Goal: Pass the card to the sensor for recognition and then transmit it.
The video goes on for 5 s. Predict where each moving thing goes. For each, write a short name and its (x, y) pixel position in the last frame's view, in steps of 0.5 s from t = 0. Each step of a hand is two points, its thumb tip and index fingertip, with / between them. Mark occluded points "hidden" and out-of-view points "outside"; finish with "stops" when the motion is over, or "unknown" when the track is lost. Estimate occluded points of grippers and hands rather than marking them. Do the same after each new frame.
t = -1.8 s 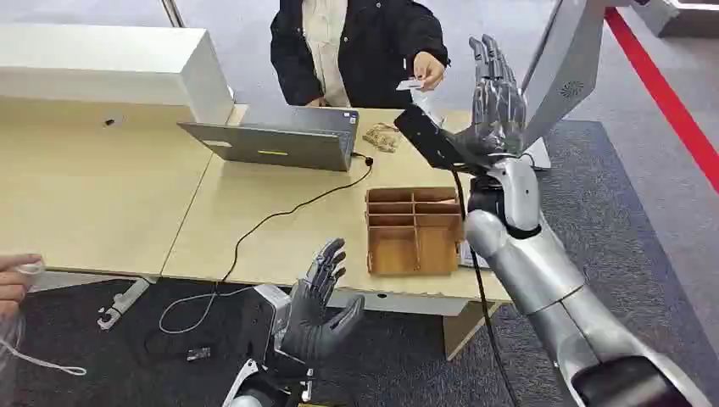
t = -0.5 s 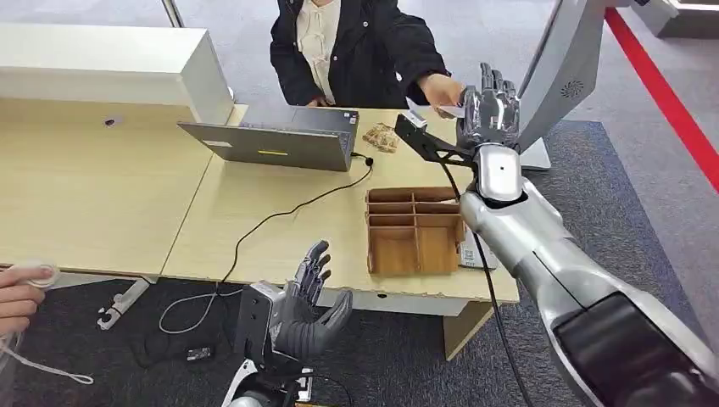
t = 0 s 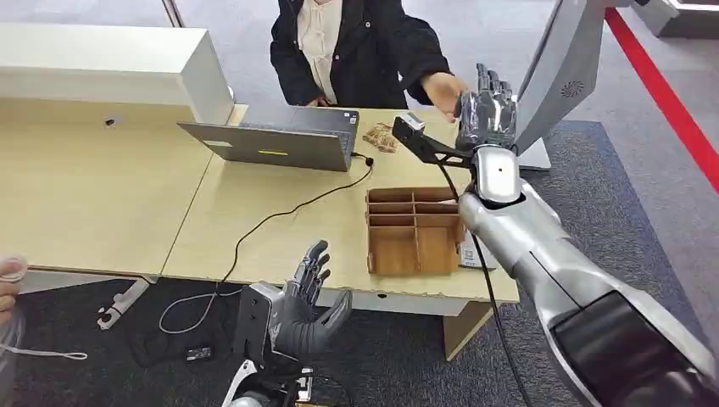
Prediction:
white ID card: hidden hidden (513, 153) (513, 159) (513, 168) (520, 180) (525, 204) hidden hidden hidden hidden
left robot hand: (347, 292)/(325, 242) (345, 290)/(320, 241) (329, 292)/(303, 244) (320, 291)/(293, 244) (318, 291)/(290, 244) (316, 293)/(288, 246) (315, 293)/(288, 246) (315, 293)/(289, 246) (315, 294)/(289, 246) (313, 295)/(288, 246) (307, 298)/(280, 250)
right robot hand: (457, 109)/(481, 64) (452, 111)/(483, 64) (489, 137)/(527, 101) (504, 153)/(545, 121) (503, 162)/(546, 131) (507, 177)/(554, 154) (515, 202)/(557, 179) (506, 219)/(540, 193) (488, 225)/(518, 200) (470, 228)/(494, 203) (469, 229)/(491, 206)
seated person's right-side hand: (452, 117)/(464, 108) (402, 108)/(420, 116) (384, 120)/(394, 129) (378, 122)/(388, 134) (379, 122)/(390, 133) (376, 124)/(386, 135) (379, 121)/(390, 131) (381, 119)/(393, 127) stops
bystander's hand: (19, 268)/(19, 289) (18, 361)/(11, 378) outside outside outside outside outside outside outside outside outside

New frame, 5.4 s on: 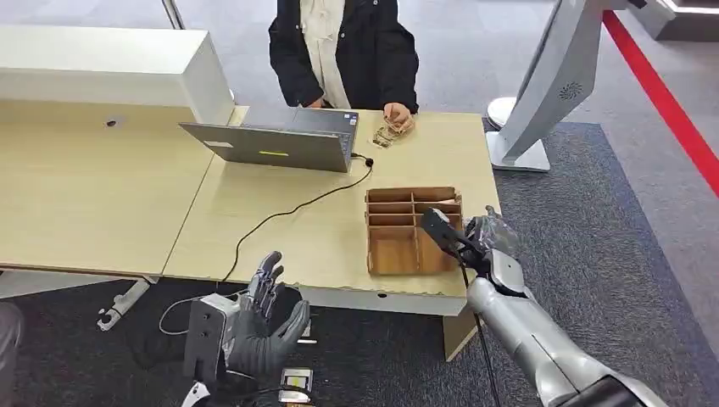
white ID card: hidden hidden hidden hidden hidden hidden hidden (399, 119) (400, 135) hidden (399, 135)
left robot hand: (304, 301)/(277, 253) (304, 300)/(277, 252) (310, 298)/(284, 247) (322, 296)/(297, 241) (329, 299)/(306, 242) (335, 301)/(315, 244) stops
right robot hand: (469, 228)/(490, 207) (473, 185)/(501, 156) (458, 150)/(485, 115) (424, 135)/(445, 94) (412, 134)/(434, 93) (431, 124)/(453, 87) (428, 130)/(442, 84) (416, 149)/(422, 94) (404, 182)/(410, 130) (403, 193)/(410, 144) (403, 196)/(409, 147)
seated person's right-side hand: (386, 117)/(393, 125) (380, 122)/(390, 131) (376, 124)/(389, 134) (376, 122)/(391, 132) (377, 103)/(390, 115) (408, 117)/(423, 124) (403, 109)/(416, 118) (389, 105)/(403, 115) (382, 129)/(402, 140) (382, 146)/(405, 164) (365, 92)/(385, 118)
bystander's hand: outside (40, 389)/(34, 404) (47, 349)/(38, 365) (59, 275)/(47, 293) (61, 254)/(46, 273) (65, 260)/(50, 278) (39, 287)/(29, 304) (27, 319)/(21, 338) (54, 338)/(45, 358) (57, 335)/(48, 354) (62, 337)/(51, 356)

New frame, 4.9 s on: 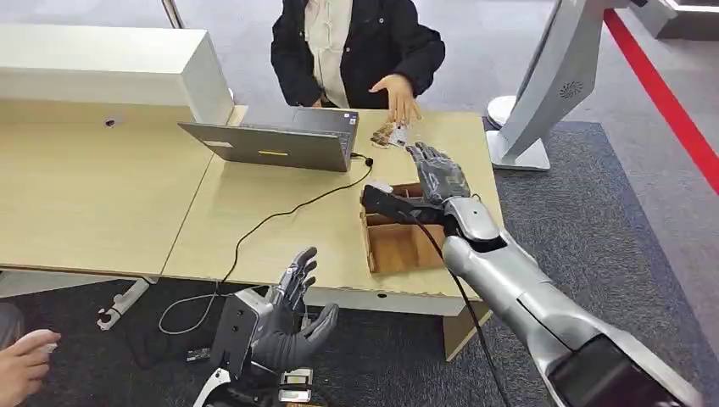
left robot hand: (334, 305)/(313, 248) (335, 306)/(314, 248) (333, 304)/(313, 247) (331, 301)/(310, 245) (330, 300)/(308, 245) (328, 300)/(307, 245) (326, 299)/(303, 245) (322, 297)/(298, 244) (322, 298)/(299, 245) (322, 299)/(300, 245) (329, 300)/(308, 245)
right robot hand: (402, 196)/(408, 146) (406, 201)/(414, 152) (413, 204)/(422, 154) (420, 207)/(430, 155) (413, 204)/(418, 153) (410, 207)/(412, 159) (418, 207)/(419, 164) (428, 206)/(428, 168) (431, 201)/(431, 174) (433, 202)/(433, 174) (451, 182)/(453, 152)
seated person's right-side hand: (372, 90)/(393, 119) (323, 102)/(329, 114) (314, 105)/(318, 114) (315, 105)/(321, 117) (315, 106)/(321, 117) (315, 105)/(318, 116) (316, 103)/(317, 113) (317, 101)/(317, 109) (317, 101)/(316, 109) (317, 101)/(316, 109) (351, 98)/(358, 106)
bystander's hand: (60, 336)/(49, 355) (75, 343)/(61, 363) (84, 344)/(70, 364) (92, 344)/(79, 363) (91, 336)/(78, 354) (98, 345)/(85, 362) (102, 353)/(89, 370) (104, 360)/(92, 377) (102, 358)/(91, 376) (97, 351)/(84, 369) (77, 323)/(64, 342)

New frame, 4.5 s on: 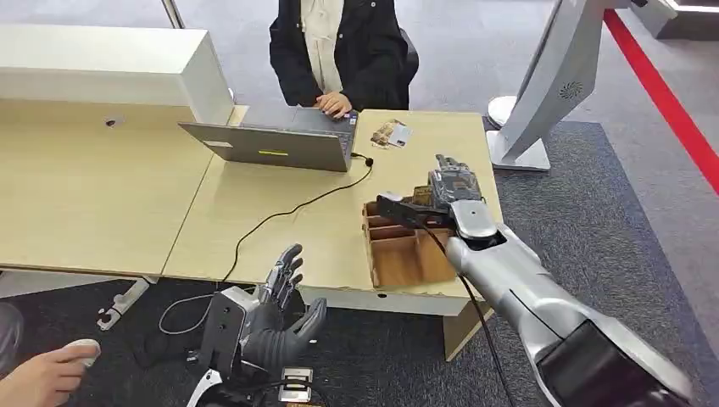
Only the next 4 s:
brown patterned card: (429, 196) hidden hidden hidden hidden hidden hidden (419, 101) (399, 95)
left robot hand: (322, 299)/(300, 245) (329, 300)/(308, 245) (335, 302)/(316, 244) (340, 303)/(322, 244) (340, 303)/(322, 245) (341, 303)/(323, 246) (341, 304)/(324, 247) (333, 304)/(313, 248) (315, 301)/(288, 249)
right robot hand: (433, 202)/(433, 174) (451, 182)/(453, 152) (469, 162)/(474, 130) (473, 142)/(479, 108) (455, 123)/(461, 87) (437, 104)/(443, 66) (428, 100)/(438, 54) (422, 115)/(450, 58) (405, 121)/(459, 66)
seated person's right-side hand: (317, 101)/(316, 109) (351, 98)/(358, 106) (386, 94)/(400, 104) (407, 93)/(426, 102) (407, 95)/(425, 101) (408, 97)/(425, 100) (411, 100)/(426, 101) (411, 100)/(422, 103) (402, 93)/(405, 99)
bystander's hand: (97, 351)/(84, 369) (77, 323)/(64, 342) (57, 295)/(43, 316) (44, 271)/(30, 293) (43, 254)/(29, 276) (41, 236)/(28, 259) (36, 228)/(23, 252) (29, 232)/(17, 257) outside

